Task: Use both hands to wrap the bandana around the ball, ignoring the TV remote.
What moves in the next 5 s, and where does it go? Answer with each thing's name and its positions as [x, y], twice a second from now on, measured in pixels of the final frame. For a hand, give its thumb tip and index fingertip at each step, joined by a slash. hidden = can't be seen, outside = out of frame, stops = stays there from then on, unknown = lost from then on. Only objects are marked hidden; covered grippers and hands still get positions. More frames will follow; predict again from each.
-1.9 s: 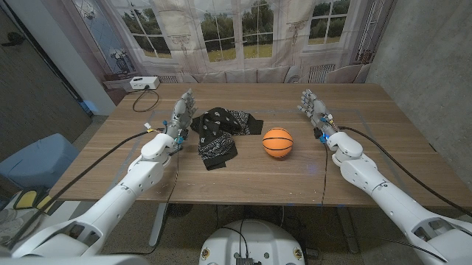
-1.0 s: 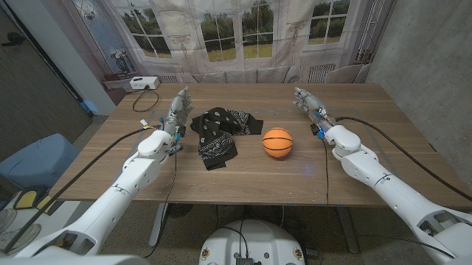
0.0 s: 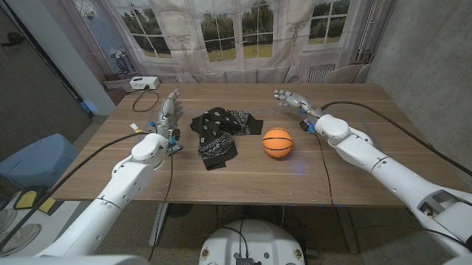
black paisley bandana: [221, 134] [221, 134] [221, 134] [221, 134] [221, 134] [221, 134] [221, 134] [220, 135] [220, 134] [226, 127] [241, 118]
right robot hand: [276, 96]/[274, 91] [267, 99]/[267, 93] [260, 103]/[259, 96] [255, 107]/[252, 99] [250, 111]/[247, 104] [247, 114]/[243, 106] [246, 115]/[240, 109] [243, 117]/[239, 112] [241, 112]/[237, 108] [247, 94]/[241, 90] [266, 75]/[258, 71]

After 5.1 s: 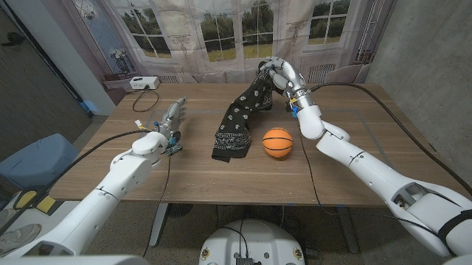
black paisley bandana: [244, 116] [253, 111] [260, 106] [261, 99] [259, 95] [257, 93] [254, 90] [253, 88] [255, 88] stops
left robot hand: [181, 100]/[186, 96] [191, 97]/[197, 94] [201, 94]/[208, 91] [215, 90]/[220, 86] [225, 90]/[229, 87] [231, 90]/[232, 84] [237, 89]/[235, 81] [241, 89]/[237, 78] [242, 88]/[239, 76] [240, 83]/[240, 76] [241, 77]/[243, 73]
right robot hand: [270, 71]/[262, 68] [277, 62]/[268, 57] [282, 52]/[273, 47] [277, 41]/[267, 37] [272, 33]/[263, 29] [268, 28]/[259, 24] [265, 23]/[255, 18] [263, 20]/[254, 14] [264, 18]/[255, 13] [266, 18]/[257, 13] [269, 19]/[261, 14]

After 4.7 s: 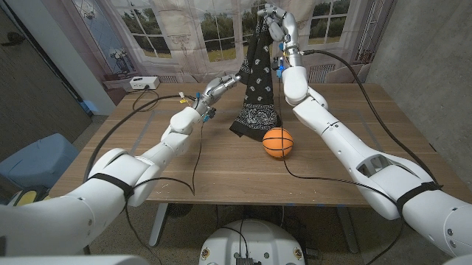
black paisley bandana: [257, 87] [259, 86] [262, 84] [268, 79] [261, 73] [247, 70] [250, 69] [252, 67] [252, 63] [257, 60] [262, 59]
left robot hand: [239, 79]/[240, 76] [243, 75]/[244, 72] [244, 71]/[245, 67] [240, 53]/[237, 49] [241, 20]/[238, 17] [244, 0]/[243, 0] outside outside outside outside outside
right robot hand: [267, 18]/[258, 13] [271, 20]/[262, 15] [278, 23]/[270, 17] [299, 32]/[290, 25] [316, 43]/[309, 35] [324, 49]/[318, 40] [324, 52]/[319, 42] [323, 56]/[318, 47] [315, 70]/[308, 63] [299, 88]/[292, 77] [287, 92]/[281, 81]

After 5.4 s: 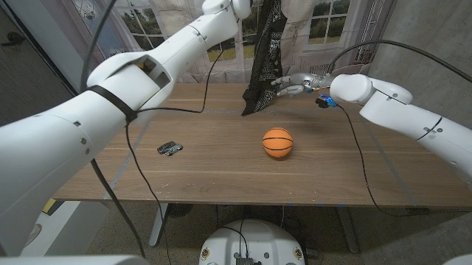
black paisley bandana: [266, 59] [268, 59] [269, 59] [270, 59] [271, 58] [272, 57] [273, 56] [276, 55] [278, 55] [285, 59] [291, 63]
right robot hand: [277, 94]/[272, 83] [265, 95]/[260, 84] [256, 92]/[256, 83] [251, 90]/[253, 81] [249, 88]/[253, 77] [254, 86]/[259, 76] [262, 85]/[267, 75] [274, 80]/[278, 70] [285, 74]/[288, 63] [310, 71]/[315, 58] [333, 69]/[340, 57]

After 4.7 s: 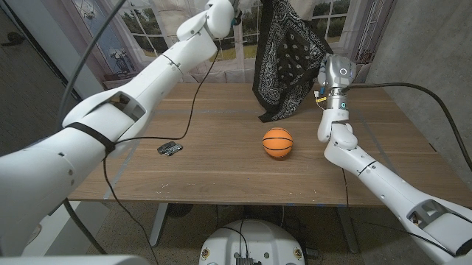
black paisley bandana: [288, 60] [294, 65] [298, 71] [298, 79] [293, 88] [291, 97] [291, 106] [292, 113] [291, 121] [290, 133] [282, 162]
left robot hand: outside outside [271, 0]/[273, 0] [275, 1]/[275, 0] [278, 8]/[277, 4] [281, 18]/[281, 12] [288, 30]/[288, 23] [294, 49]/[295, 42] [300, 64]/[295, 64] [305, 59]/[296, 81] [309, 39]/[308, 74]
right robot hand: [322, 70]/[327, 58] [341, 68]/[348, 56] [353, 66]/[360, 54] [354, 68]/[360, 56] [343, 74]/[349, 62] [339, 86]/[344, 75] [336, 104]/[340, 94] [333, 121]/[336, 110] [327, 130]/[321, 112] [315, 133]/[315, 108] [310, 119]/[319, 105]

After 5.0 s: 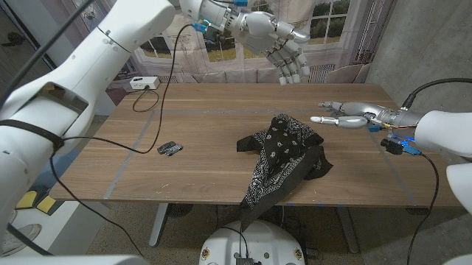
left robot hand: [309, 39]/[308, 74] [299, 65]/[301, 77] [284, 83]/[289, 76] [275, 96]/[278, 83] [274, 108]/[275, 94] [274, 118]/[275, 104] [274, 125]/[277, 111] [277, 134]/[280, 119] [281, 143]/[283, 127] [280, 151]/[284, 135] [280, 154]/[284, 140]
right robot hand: [310, 119]/[319, 105] [313, 106]/[316, 94] [314, 99]/[314, 88] [312, 96]/[313, 85] [310, 94]/[310, 84] stops

